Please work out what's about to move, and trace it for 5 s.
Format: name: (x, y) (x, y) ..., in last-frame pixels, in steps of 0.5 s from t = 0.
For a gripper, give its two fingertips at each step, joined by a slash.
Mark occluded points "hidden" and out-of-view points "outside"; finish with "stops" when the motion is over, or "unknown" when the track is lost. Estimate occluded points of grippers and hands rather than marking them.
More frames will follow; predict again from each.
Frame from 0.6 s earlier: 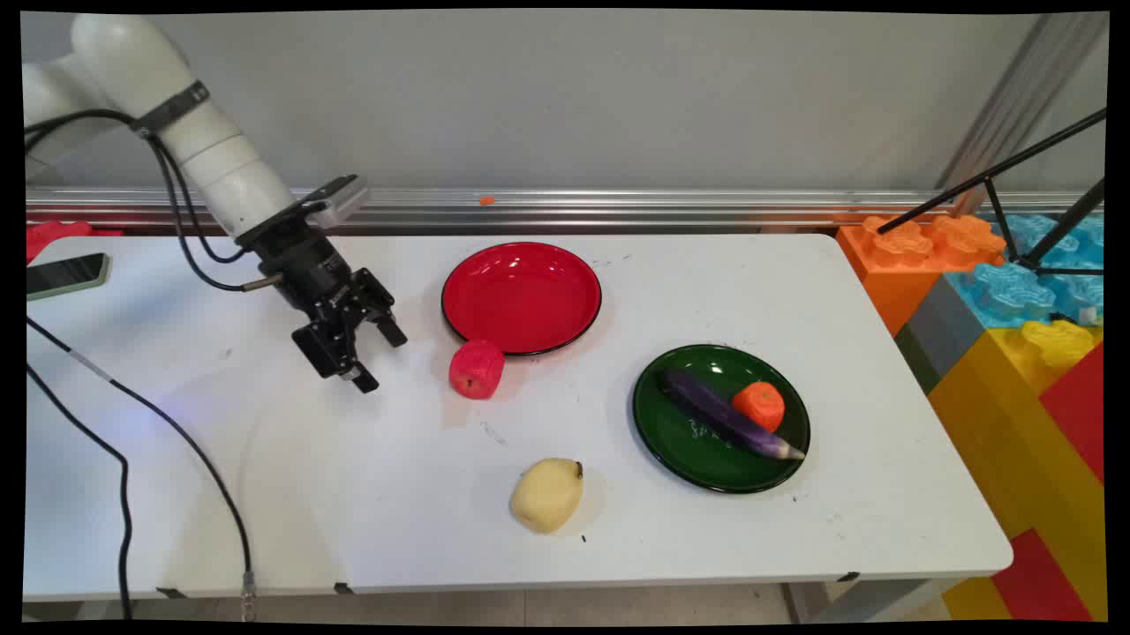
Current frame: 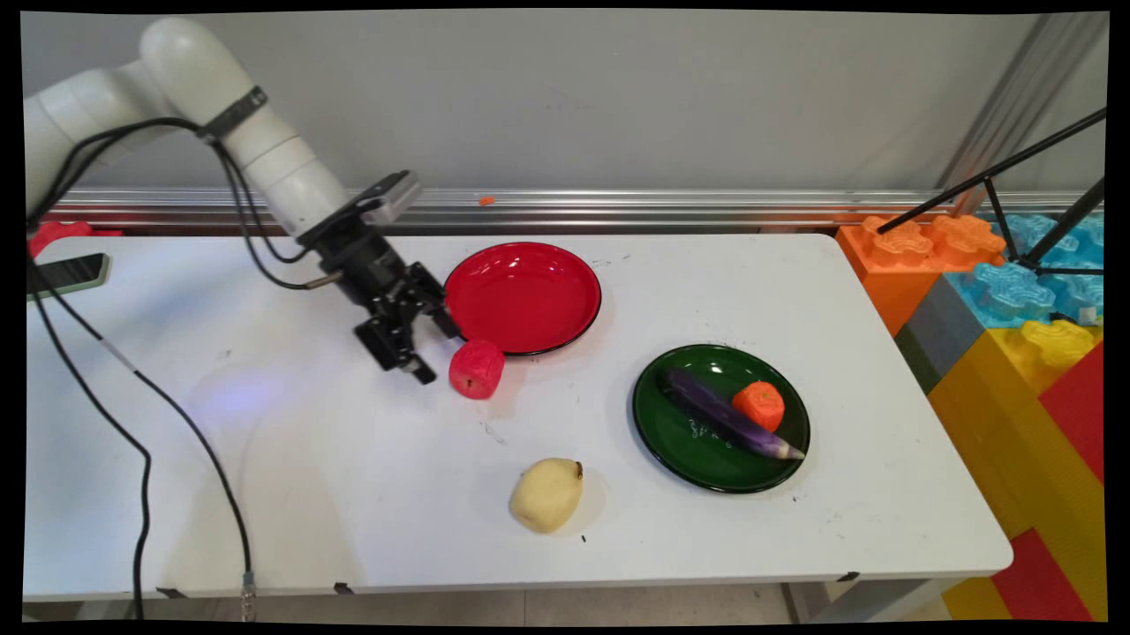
purple eggplant: (729, 418) (729, 418) (729, 418) (729, 418) (729, 418) (729, 418) (729, 418) (728, 416) (734, 404) (745, 385) (721, 374)
black robot gripper: (429, 377)/(457, 335) (511, 380)/(535, 335) (592, 382)/(613, 335) (647, 385)/(671, 339) (676, 390)/(706, 347) (678, 400)/(708, 358) (672, 414)/(704, 370) (669, 408)/(692, 376) (674, 393)/(691, 366) (683, 377)/(699, 348) (654, 367)/(671, 337)

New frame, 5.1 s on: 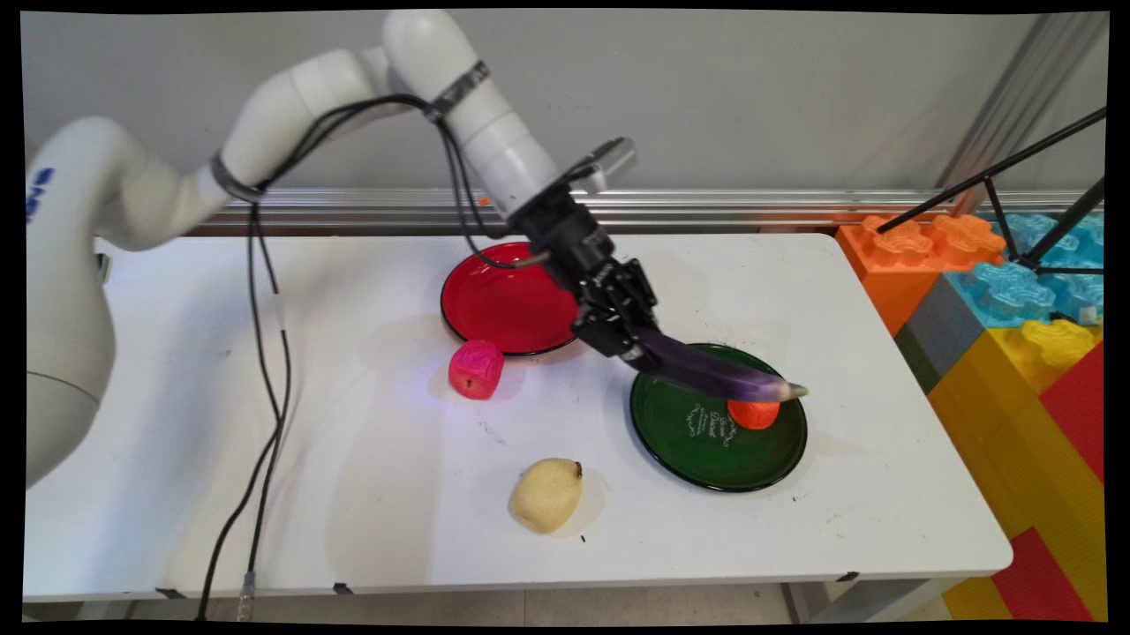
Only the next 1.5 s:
purple eggplant: (710, 372) (617, 369) (543, 387) (469, 406)
black robot gripper: (641, 365)/(659, 335) (552, 359)/(573, 329) (481, 375)/(503, 345) (411, 394)/(434, 364)

